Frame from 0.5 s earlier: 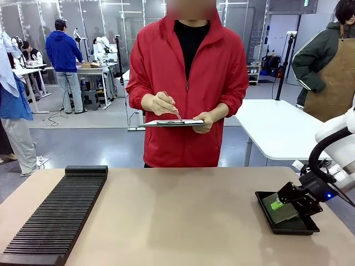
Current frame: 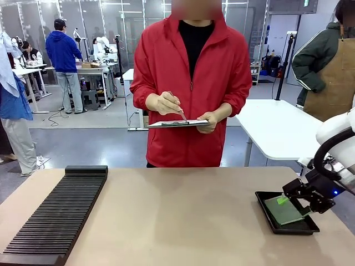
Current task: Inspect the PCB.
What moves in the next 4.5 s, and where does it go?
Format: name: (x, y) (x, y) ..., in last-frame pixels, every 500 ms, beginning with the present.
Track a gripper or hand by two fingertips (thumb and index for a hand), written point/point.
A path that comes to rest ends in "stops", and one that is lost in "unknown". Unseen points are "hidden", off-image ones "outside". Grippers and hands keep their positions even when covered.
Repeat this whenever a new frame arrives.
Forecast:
clipboard with white paper: (179, 123) (185, 122) (190, 121) (192, 123) (191, 125) (185, 127) (181, 128) (185, 127) (176, 125) (170, 119)
pen: (178, 107) (177, 103) (177, 99) (160, 98) (145, 99) (151, 100) (162, 101) (169, 102) (155, 103) (150, 103)
robot gripper: (278, 203)/(302, 216) (281, 201)/(306, 214) (283, 199)/(309, 212) (285, 198)/(311, 211) (293, 193)/(318, 208) outside outside outside outside outside
hand on the left: (180, 103)/(183, 111) (179, 100)/(183, 105) (177, 97)/(183, 99) (160, 96)/(167, 97) (146, 98)/(154, 99) (152, 99)/(159, 102) (164, 101)/(170, 104) (171, 101)/(177, 105) (158, 101)/(164, 104) (153, 102)/(159, 104)
hand on the right: (197, 119)/(197, 127) (202, 118)/(201, 126) (207, 117)/(205, 126) (205, 118)/(203, 127) (201, 119)/(198, 129) (198, 120)/(197, 130) (198, 122)/(198, 131) (201, 121)/(200, 131) (191, 120)/(189, 130) (187, 116)/(185, 124)

